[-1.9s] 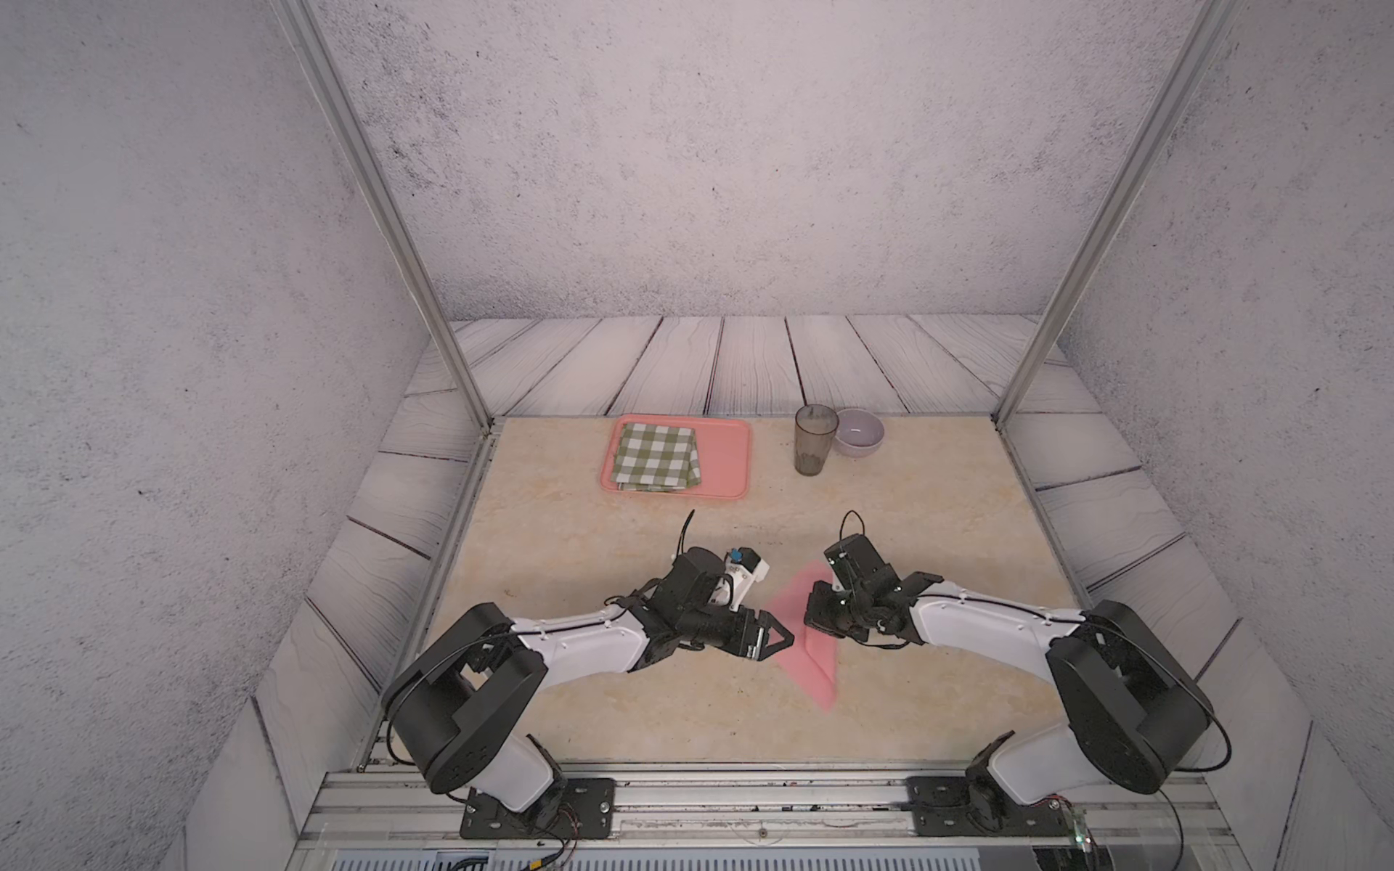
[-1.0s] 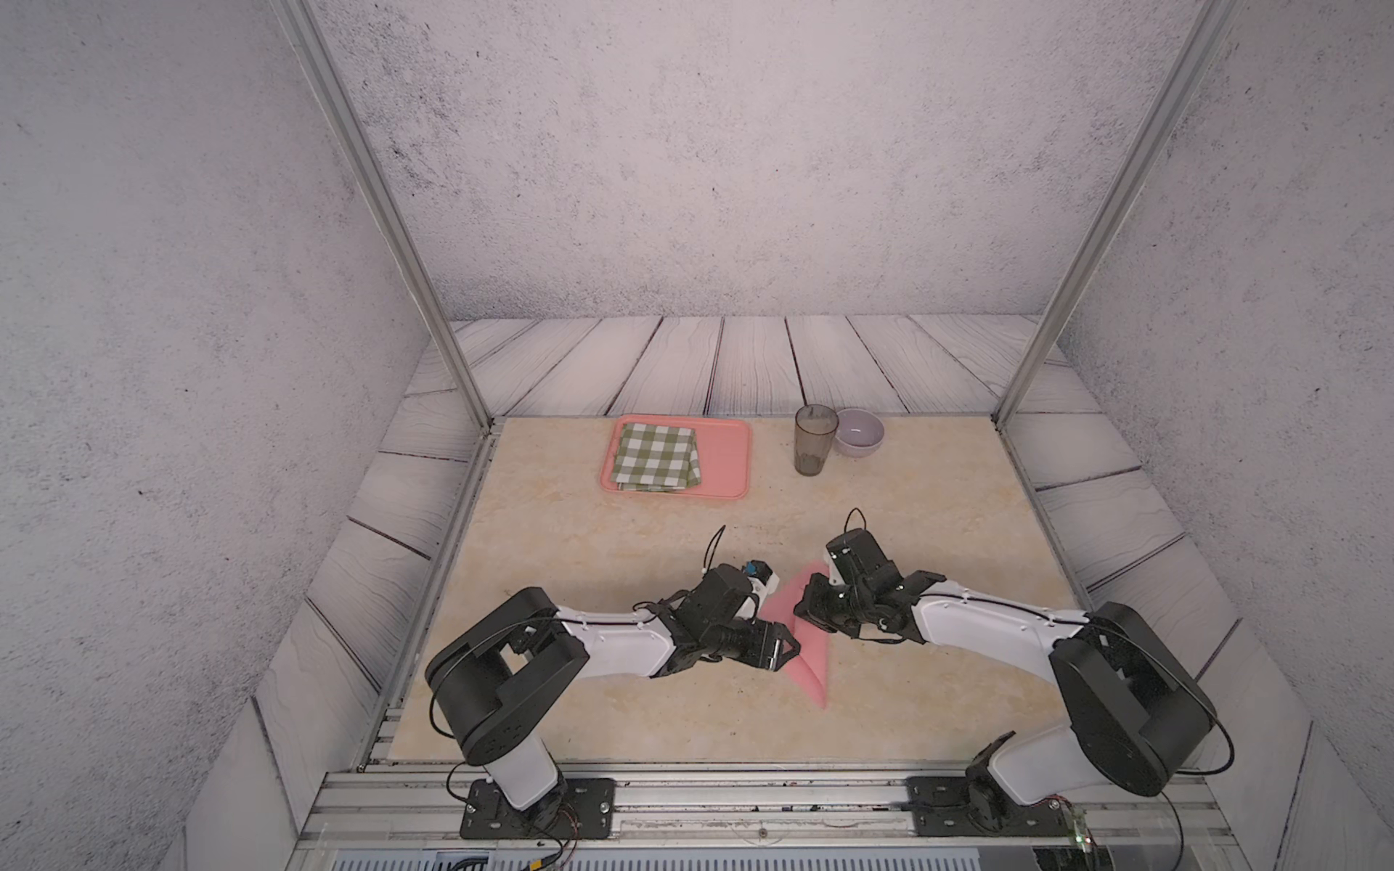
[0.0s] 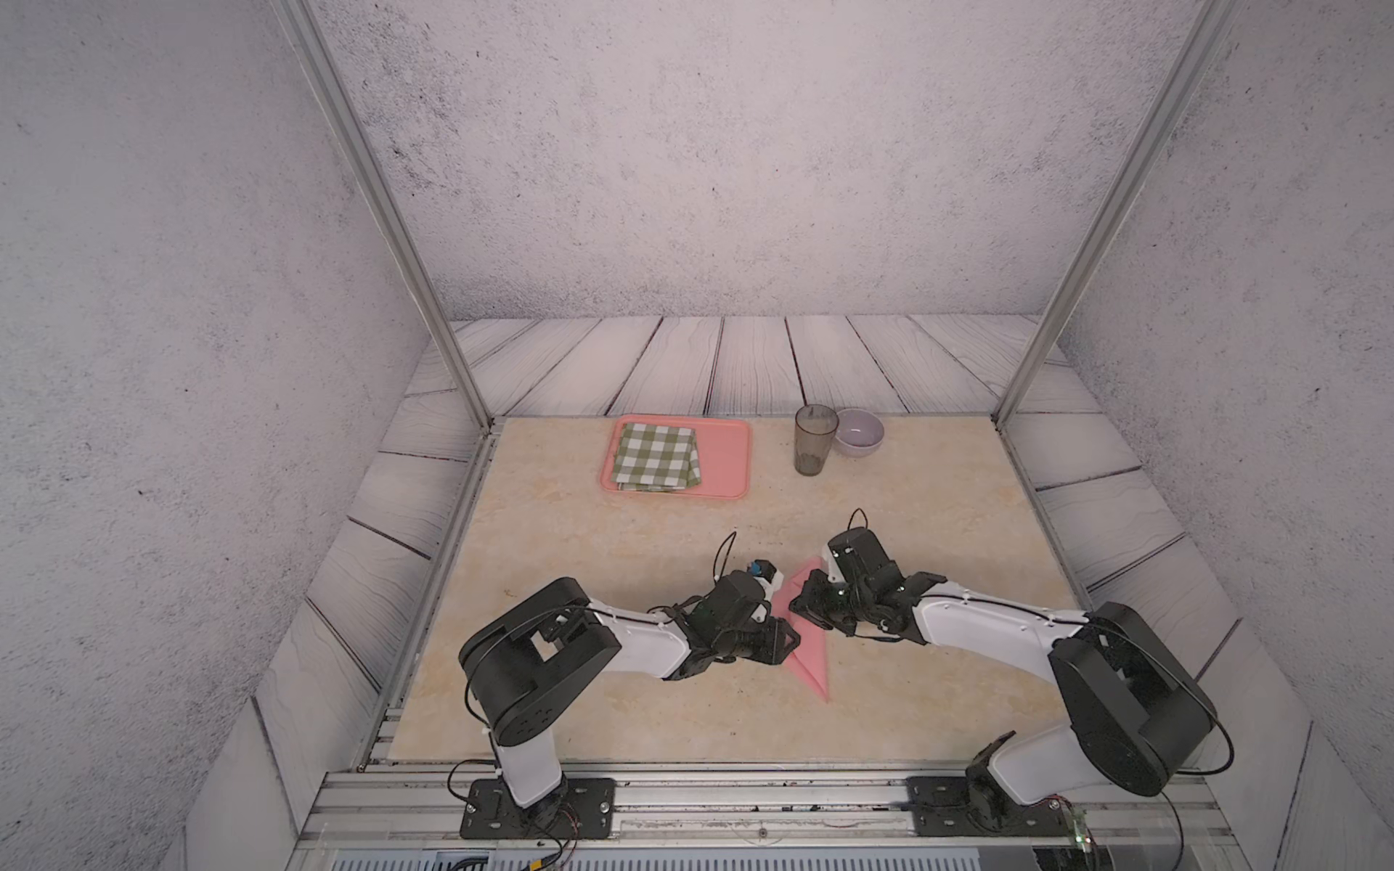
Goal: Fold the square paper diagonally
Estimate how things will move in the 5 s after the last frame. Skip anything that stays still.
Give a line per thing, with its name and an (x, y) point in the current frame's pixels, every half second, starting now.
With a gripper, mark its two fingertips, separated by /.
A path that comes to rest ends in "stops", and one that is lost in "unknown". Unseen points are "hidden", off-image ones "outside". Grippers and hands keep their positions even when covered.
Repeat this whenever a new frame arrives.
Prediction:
pink square paper: (802, 629) (803, 627) (804, 627) (803, 627) (801, 629) (798, 636) (800, 642) (786, 645) (786, 665) (772, 668) (767, 675)
robot's left gripper: (783, 636)/(799, 639) (785, 634)/(804, 639) (782, 626)/(808, 634) (781, 639)/(804, 646) (794, 632)/(805, 635) (799, 638)/(800, 638) (796, 652)/(797, 653) (787, 669)/(788, 670) (781, 689)/(783, 690) (753, 714)/(755, 715) (762, 719)/(763, 721)
robot's right gripper: (790, 607)/(790, 607) (788, 606)/(789, 607) (791, 608)/(791, 609) (790, 605)/(790, 605) (792, 605)/(792, 605) (792, 604)/(800, 610) (804, 582)/(837, 595) (796, 576)/(820, 581) (775, 591)/(792, 595) (782, 622)/(795, 625) (784, 647)/(796, 648)

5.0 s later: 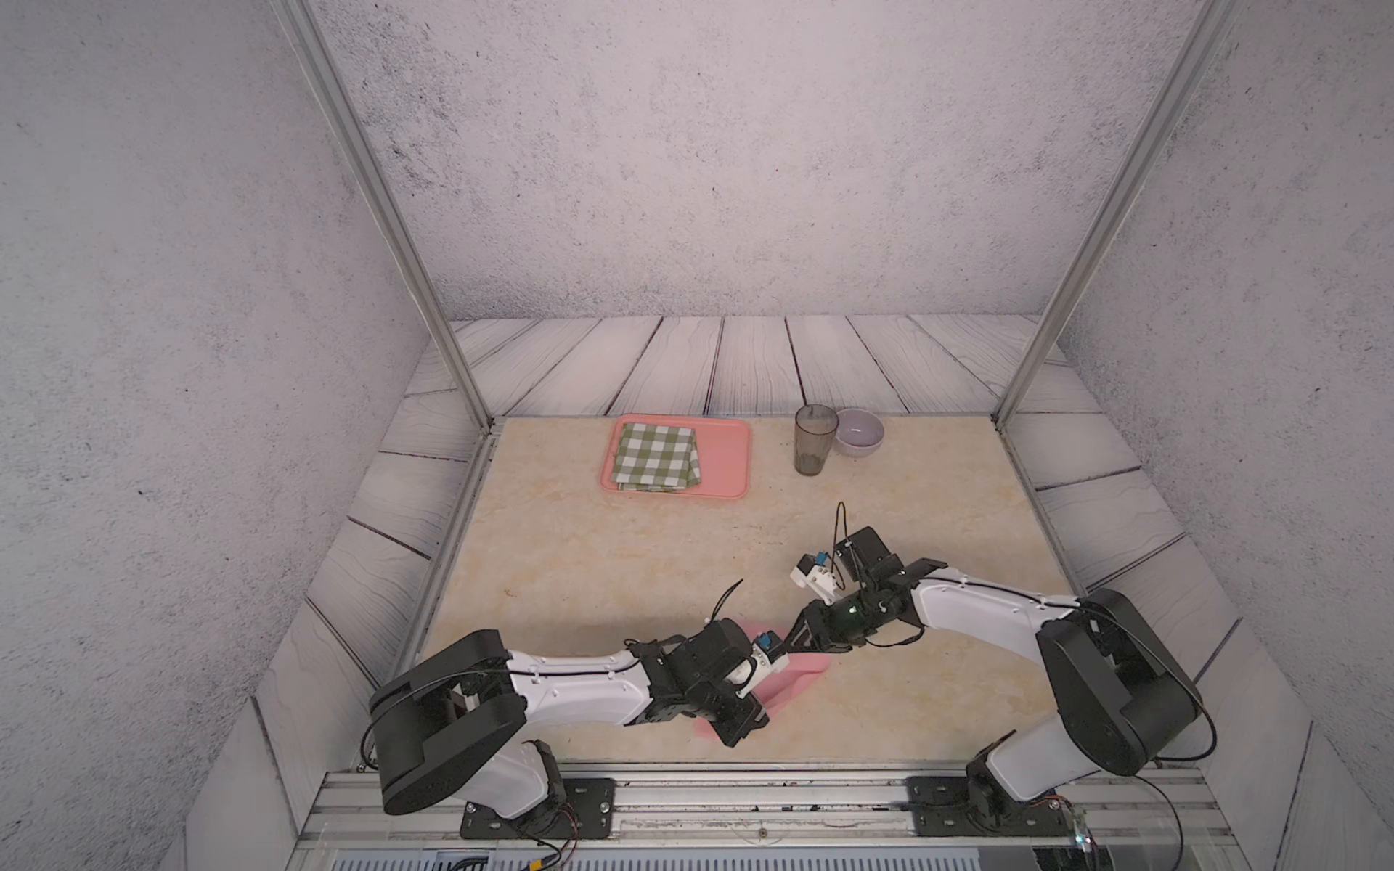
robot's left gripper: (764, 720)/(765, 721) (772, 737)/(773, 738) (769, 735)/(770, 737) (759, 714)/(760, 716) (741, 689)/(742, 691) (738, 676)/(740, 678) (740, 676)/(741, 678) (749, 673)/(750, 674) stops
robot's right gripper: (784, 647)/(795, 648) (757, 629)/(769, 627) (757, 661)/(770, 658) (761, 646)/(772, 645) (764, 645)/(775, 645) (763, 644)/(780, 643) (786, 628)/(810, 629) (791, 632)/(811, 629) (793, 643)/(810, 639) stops

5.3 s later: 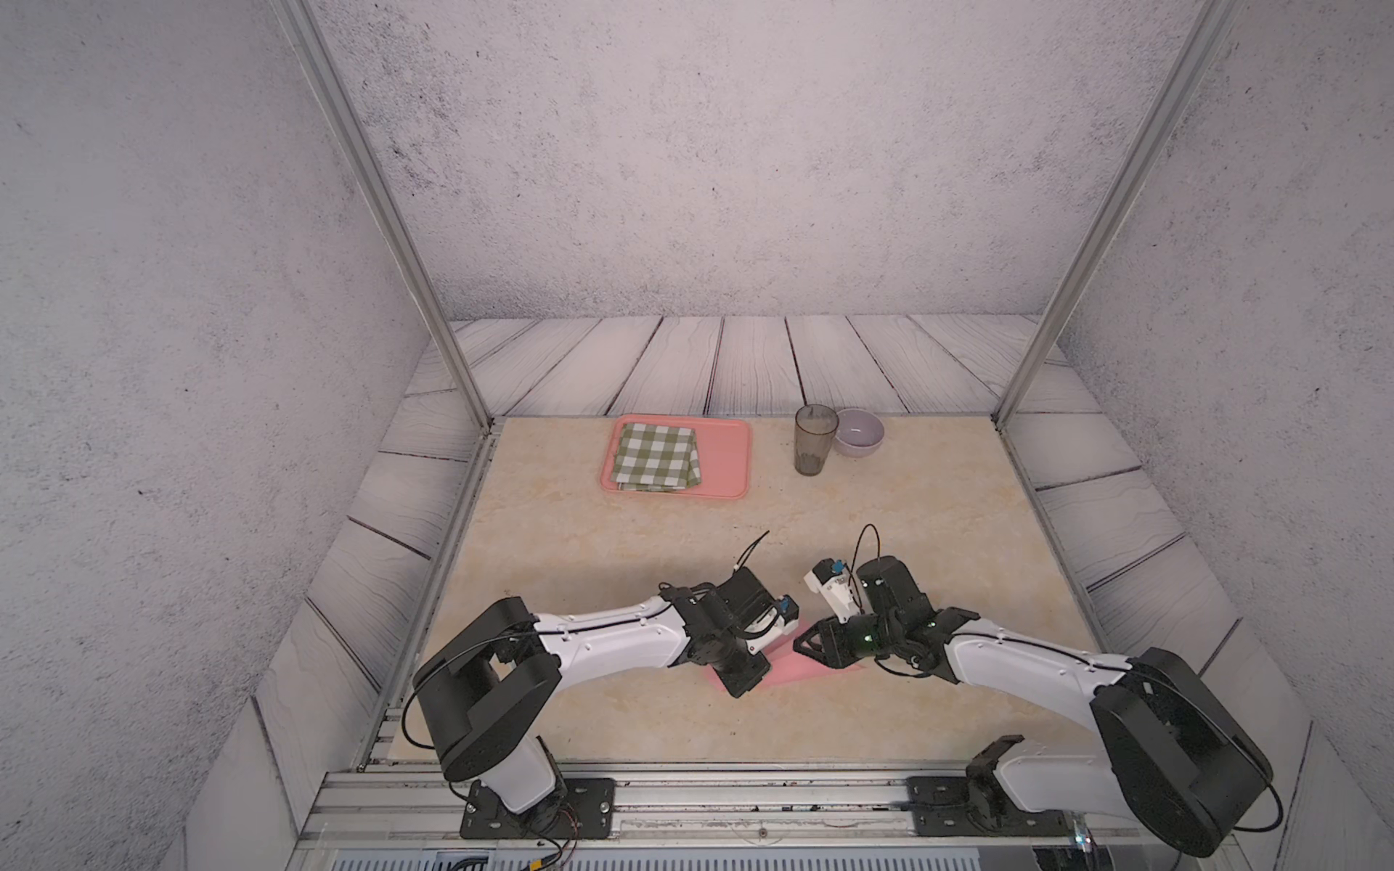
pink square paper: (782, 664) (784, 655) (786, 646) (789, 638) (794, 632) (802, 623) (803, 618) (803, 654) (821, 665) stops
robot's left gripper: (756, 672)/(757, 673) (754, 663)/(759, 670) (740, 629)/(769, 658) (702, 613)/(723, 623) (709, 611)/(727, 618) (707, 620)/(727, 629) (697, 622)/(723, 632) (691, 589)/(716, 592) (715, 624)/(735, 626) (720, 634)/(745, 641) (752, 622)/(766, 627)
robot's right gripper: (793, 647)/(800, 644) (797, 644)/(798, 644) (803, 646)/(804, 645) (805, 638)/(805, 638) (805, 637)/(806, 637) (810, 621)/(810, 621) (813, 608)/(814, 608) (805, 638)/(805, 638) (837, 670)/(837, 670) stops

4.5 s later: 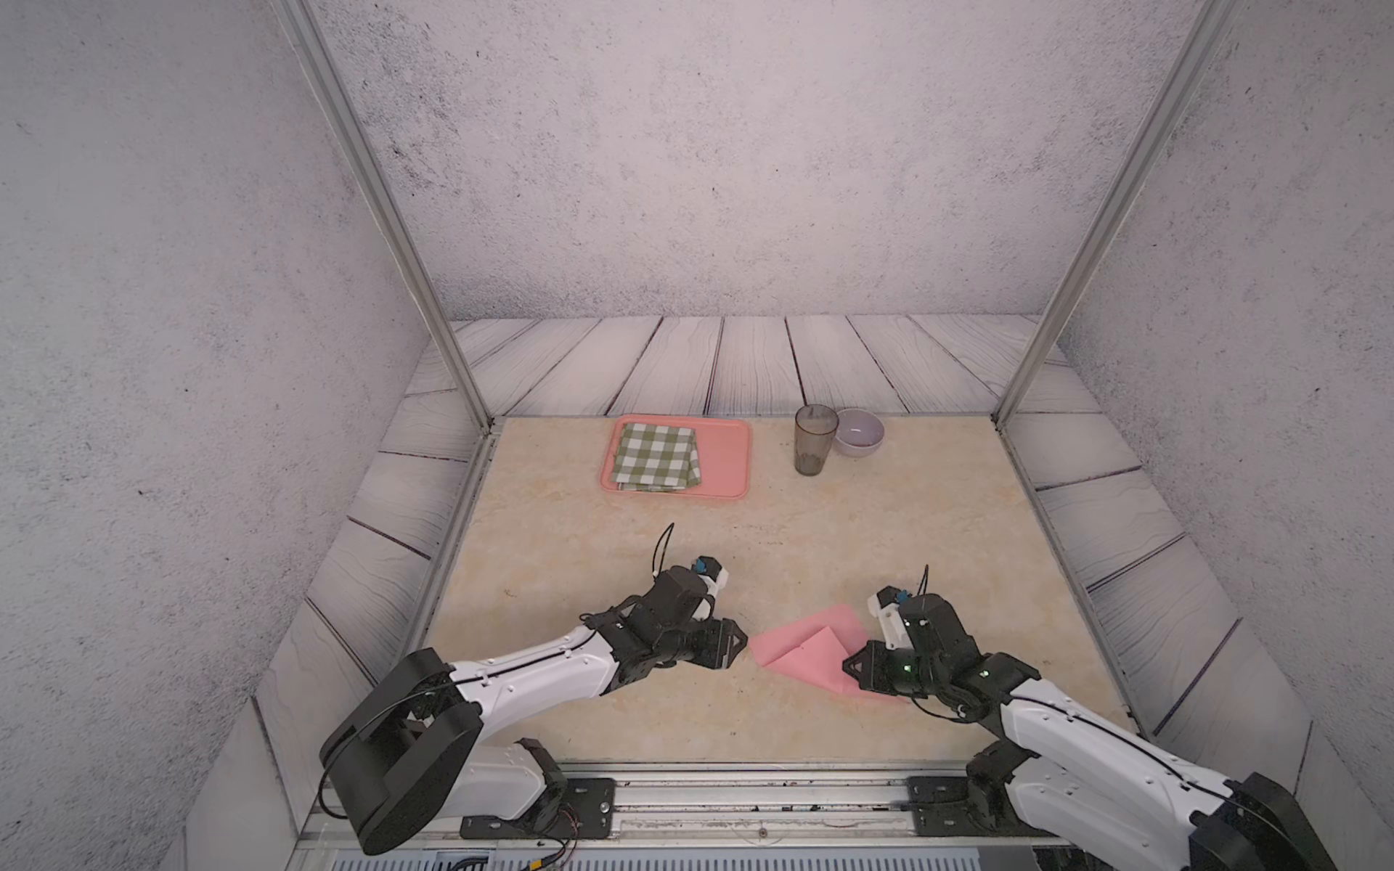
pink square paper: (826, 655) (826, 666) (824, 674) (827, 665) (832, 654) (828, 664) (824, 666) (820, 668) (808, 668) (790, 668) (789, 684)
robot's left gripper: (720, 633)/(745, 640) (751, 625)/(767, 630) (735, 658)/(758, 667) (734, 666)/(754, 674) (739, 660)/(757, 667) (718, 616)/(754, 631) (743, 645)/(774, 666) (767, 645)/(791, 665) (790, 652)/(801, 662) (791, 668)/(794, 671) (789, 700)/(791, 702)
robot's right gripper: (844, 666)/(844, 667) (839, 673)/(840, 673) (832, 680)/(833, 680) (845, 678)/(846, 678) (849, 658)/(849, 658) (840, 656)/(840, 655) (828, 661)/(829, 661) (827, 661)/(827, 660) (826, 660)/(826, 660) (825, 666)/(839, 662) (838, 632)/(851, 632)

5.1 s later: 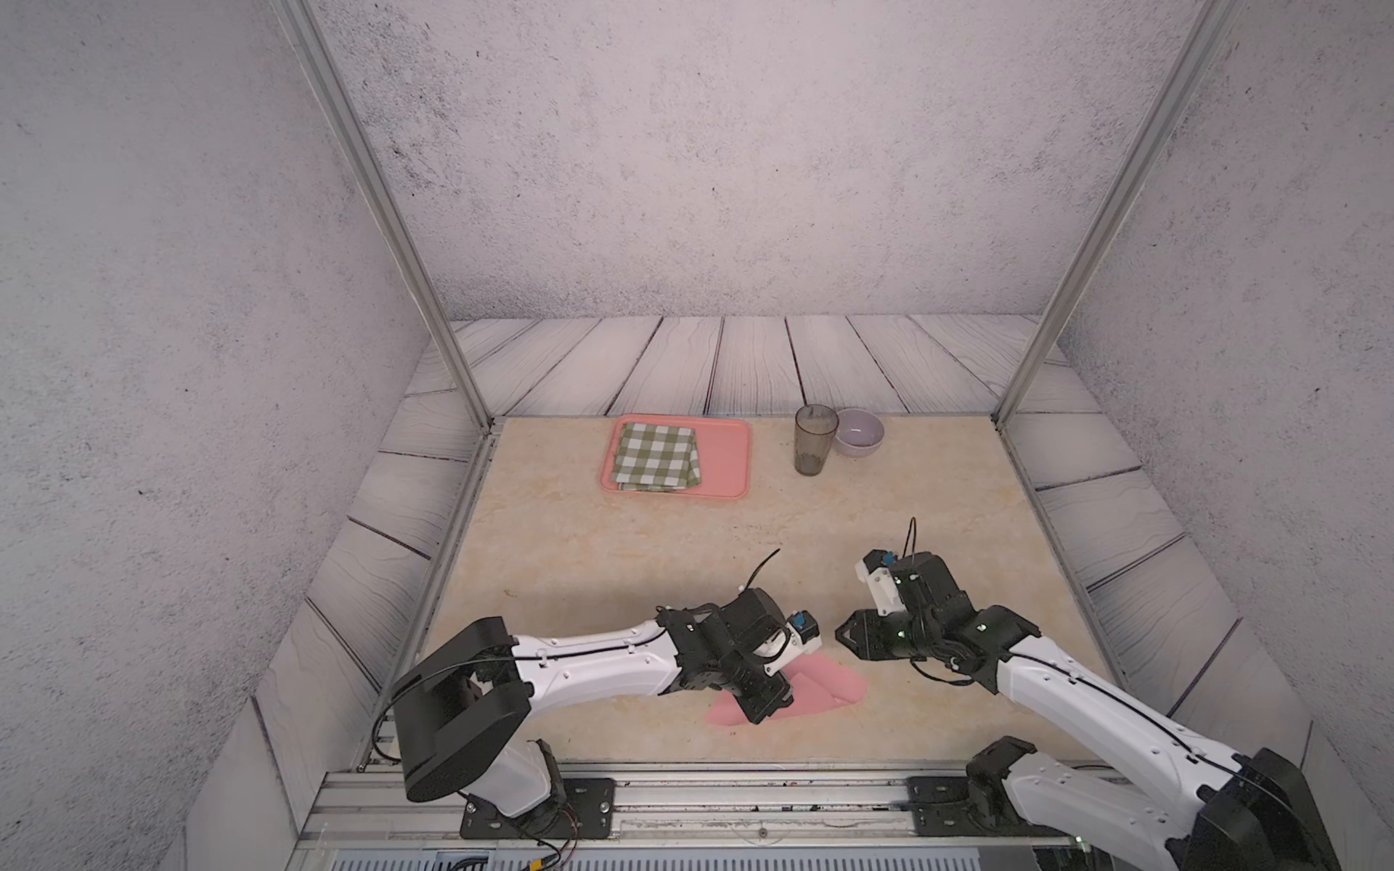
pink square paper: (791, 688) (799, 684) (791, 682) (788, 675) (782, 647) (778, 655) (778, 651) (771, 623) (769, 616) (767, 619) (767, 630)
robot's left gripper: (788, 699)/(789, 702) (794, 696)/(796, 698) (790, 695)/(791, 697) (788, 686)/(789, 687) (780, 663)/(781, 664) (780, 661)/(781, 663) (766, 666)/(769, 669) (766, 657)/(778, 670) (766, 646)/(782, 664) (767, 634)/(787, 655) (737, 587)/(764, 608)
robot's right gripper: (836, 635)/(850, 635) (832, 647)/(846, 644) (807, 649)/(813, 649) (808, 658)/(811, 658) (811, 663)/(812, 663) (792, 639)/(808, 637) (814, 612)/(834, 611) (846, 618)/(871, 617) (839, 619)/(866, 617) (837, 618)/(865, 615) (837, 632)/(868, 638)

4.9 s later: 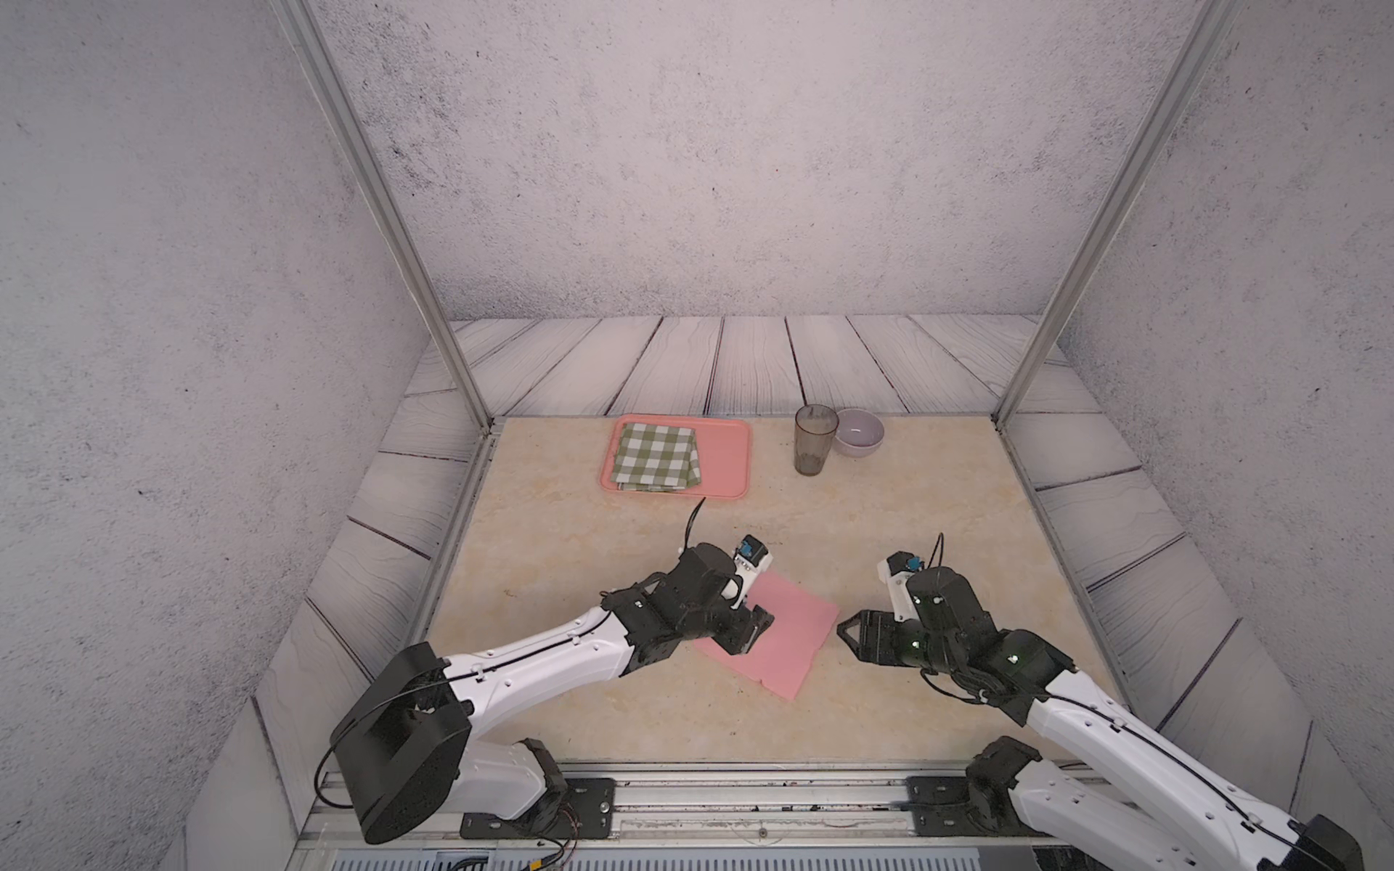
pink square paper: (767, 629) (767, 631) (767, 631) (768, 634) (774, 636) (788, 647) (805, 653) (800, 653) (791, 646) (789, 637) (805, 631)
robot's left gripper: (743, 598)/(771, 619) (729, 550)/(755, 564) (729, 571)/(752, 582) (727, 588)/(750, 595) (713, 582)/(740, 588) (722, 587)/(748, 592) (738, 607)/(761, 612) (761, 631)/(781, 637) (763, 633)/(782, 639) (760, 630)/(781, 635) (723, 589)/(751, 595)
robot's right gripper: (838, 630)/(868, 633) (817, 669)/(846, 684) (795, 662)/(820, 680) (793, 657)/(806, 667) (811, 660)/(811, 661) (833, 662)/(834, 663) (853, 656)/(854, 656) (845, 649)/(846, 649) (828, 642)/(829, 642) (830, 636)/(831, 636) (852, 627)/(852, 627)

